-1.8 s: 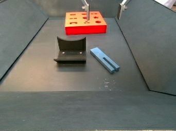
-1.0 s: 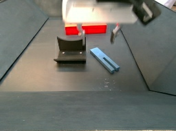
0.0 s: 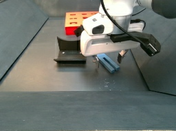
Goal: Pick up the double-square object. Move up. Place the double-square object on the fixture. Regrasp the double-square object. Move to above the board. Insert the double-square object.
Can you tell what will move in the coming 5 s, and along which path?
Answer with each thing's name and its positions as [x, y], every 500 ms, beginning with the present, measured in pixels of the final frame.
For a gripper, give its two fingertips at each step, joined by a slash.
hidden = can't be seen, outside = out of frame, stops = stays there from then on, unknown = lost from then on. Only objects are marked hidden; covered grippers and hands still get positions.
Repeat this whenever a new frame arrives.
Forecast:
blue double-square peg: [104, 59] [104, 59] [105, 59] [106, 59] [107, 58] [108, 52] [110, 42] [113, 30] [112, 19] [105, 12] [94, 9]
gripper: [98, 66]/[117, 62] [100, 68]/[119, 64] [104, 67]/[116, 64] [106, 66]/[114, 65] [107, 67]/[115, 65] [108, 61]/[116, 59] [109, 51]/[118, 49] [111, 40]/[121, 38] [114, 25]/[125, 23] [99, 18]/[110, 17] [89, 15]/[99, 15]

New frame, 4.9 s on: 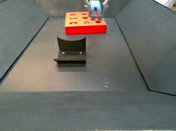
blue double-square peg: [95, 9] [88, 8] [80, 7] [72, 6] hidden hidden hidden [71, 41] stops
gripper: [90, 16]/[100, 16] [81, 15]/[91, 15] [73, 15]/[84, 15] [67, 17]/[78, 17] [66, 26]/[76, 26] [67, 41]/[76, 41] [66, 53]/[75, 52] [60, 50]/[80, 49] [57, 38]/[79, 37] [55, 26]/[78, 25] [54, 1]/outside

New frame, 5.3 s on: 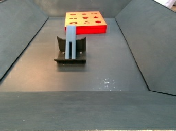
blue double-square peg: [71, 41] [71, 41] [71, 41] [71, 41] [71, 41] [71, 41] [71, 41] [71, 41] [71, 41] [68, 28] [64, 11]
gripper: outside outside outside outside outside outside [61, 18]/[82, 16] [62, 32]/[82, 30] [68, 37]/[76, 37] [64, 25]/[73, 24] [59, 10]/[70, 8]

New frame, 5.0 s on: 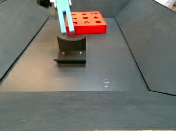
blue double-square peg: [64, 11] hidden hidden hidden hidden hidden [88, 0] [85, 0] [80, 0] [77, 1] [75, 3]
gripper: [59, 10]/[70, 8] outside outside outside outside outside outside outside outside outside outside

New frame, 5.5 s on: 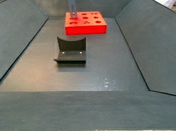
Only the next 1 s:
gripper: outside outside [67, 6]/[73, 5]

